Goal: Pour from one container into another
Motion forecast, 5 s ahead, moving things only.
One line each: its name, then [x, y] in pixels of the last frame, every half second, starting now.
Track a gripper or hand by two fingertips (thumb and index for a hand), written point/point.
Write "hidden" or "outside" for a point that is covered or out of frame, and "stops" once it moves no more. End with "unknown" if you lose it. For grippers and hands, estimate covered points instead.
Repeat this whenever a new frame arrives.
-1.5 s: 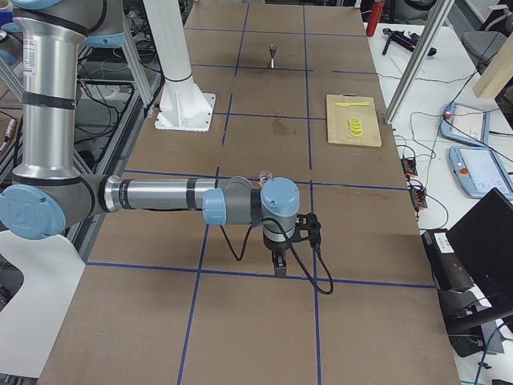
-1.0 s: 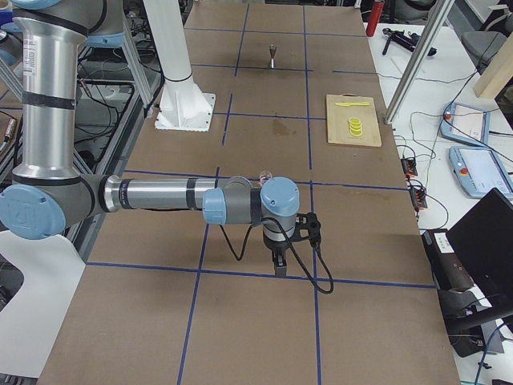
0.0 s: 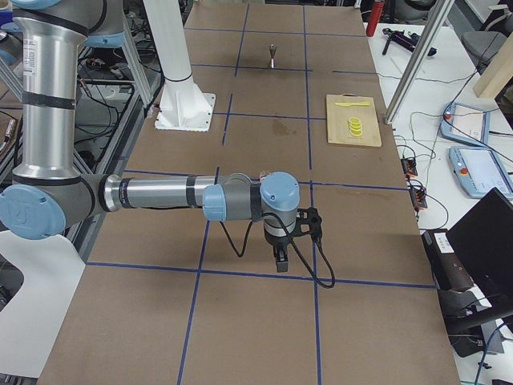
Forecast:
bystander's hand: outside outside outside [139, 52]/[135, 57] [108, 77]/[104, 81] [94, 94]/[89, 98] [104, 94]/[99, 99] [99, 95]/[94, 100] [99, 96]/[94, 101] [104, 95]/[99, 101] [109, 95]/[105, 100]
robot's left gripper: outside outside outside/[296, 2] [295, 18]/[290, 21] [290, 32]/[286, 36] [280, 40]/[277, 46] [274, 44]/[272, 50] [274, 50]/[271, 57] [274, 54]/[271, 61] [274, 58]/[272, 64] [275, 60]/[274, 62]
robot's right gripper: [277, 239]/[281, 267] [281, 233]/[287, 260] stops

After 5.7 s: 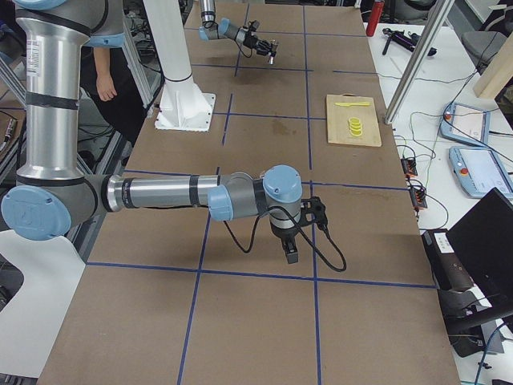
steel jigger: [273, 52] [270, 52] [268, 52] [267, 59] [267, 66] [273, 75] [275, 78] stops
bystander's hand: [115, 94]/[111, 99] [117, 95]/[112, 101] [118, 96]/[113, 102] [120, 95]/[115, 101] [122, 93]/[118, 100] [121, 96]/[117, 101] [124, 96]/[119, 102] [120, 98]/[116, 104] [112, 102]/[107, 107] [103, 105]/[99, 110] outside
robot's left gripper: [274, 57]/[274, 59] [271, 61]/[269, 62] [270, 59]/[267, 60] [267, 60]/[264, 61] [267, 73]/[263, 73] [273, 84]/[269, 84] [276, 87]/[272, 87] stops
robot's right gripper: [283, 232]/[290, 259] [283, 232]/[290, 259] [283, 232]/[291, 258] [284, 231]/[291, 257] [291, 220]/[297, 246] [292, 189]/[297, 213] [283, 159]/[284, 180] [274, 155]/[275, 174] [272, 150]/[274, 170] [270, 150]/[273, 168] [267, 162]/[270, 179]

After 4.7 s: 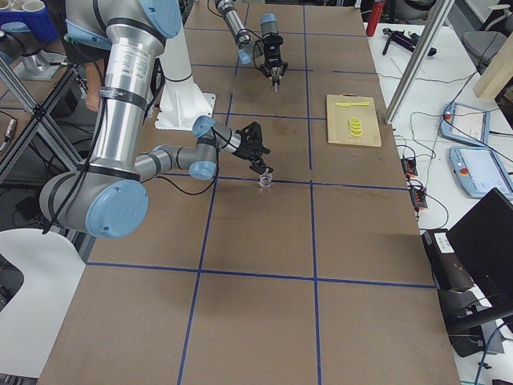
small clear glass cup: [265, 180] [265, 180] [265, 180] [265, 180] [265, 180] [265, 179] [266, 176] [268, 172] [273, 167] [278, 160] [283, 153]
robot's right gripper: [270, 155]/[272, 172] [266, 163]/[269, 180] [267, 166]/[270, 182] [268, 171]/[270, 186] [268, 173]/[270, 187] [270, 177]/[271, 186] [271, 177]/[272, 185] [270, 171]/[272, 179] [277, 163]/[279, 171] [281, 163]/[284, 171] [286, 152]/[290, 159]

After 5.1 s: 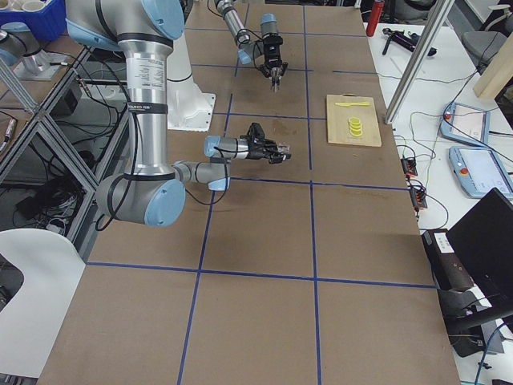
small clear glass cup: [284, 152] [280, 127] [277, 103] [275, 88] [277, 85] [280, 83] [280, 81] [280, 79] stops
robot's right gripper: [287, 148]/[291, 154] [289, 118]/[293, 123] [281, 98]/[285, 102] [277, 86]/[281, 89] [279, 85]/[283, 87] [283, 84]/[287, 85] [283, 84]/[287, 85] [283, 79]/[287, 80] [283, 79]/[287, 78] [283, 78]/[287, 75] [284, 77]/[288, 73]

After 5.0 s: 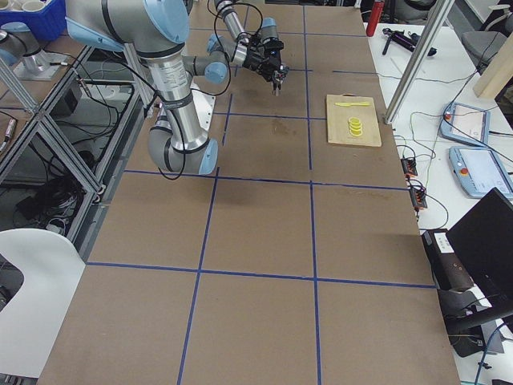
small clear glass cup: [281, 75] [281, 75] [281, 75] [281, 75] [281, 74] [281, 74] [282, 74] [282, 74] [282, 75] [283, 79] [286, 90]
robot's right gripper: [284, 77]/[288, 73] [284, 77]/[288, 73] [284, 78]/[288, 72] [284, 78]/[288, 72] [284, 77]/[289, 71] [285, 77]/[289, 70] [285, 77]/[289, 70] [285, 73]/[289, 68] [285, 76]/[289, 73] [287, 84]/[291, 85] [291, 92]/[295, 96]

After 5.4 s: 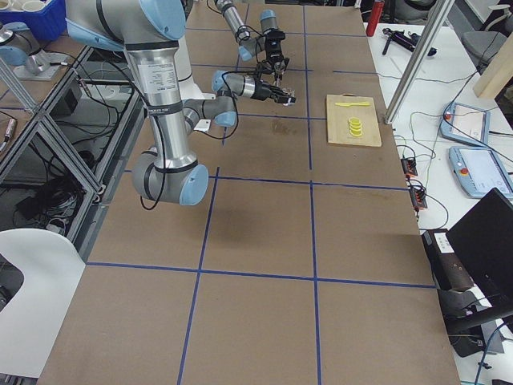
steel jigger: [278, 75] [280, 59] [283, 43] [281, 38] [279, 37] [277, 40] [275, 43] [274, 46] [273, 48] stops
robot's left gripper: [280, 79]/[276, 79] [283, 64]/[279, 65] [284, 49]/[280, 50] [288, 36]/[285, 37] [282, 41]/[280, 42] [274, 48]/[273, 49] [274, 48]/[273, 49] [275, 51]/[274, 52] [277, 52]/[276, 54] [276, 54]/[275, 56] [275, 56]/[274, 58]

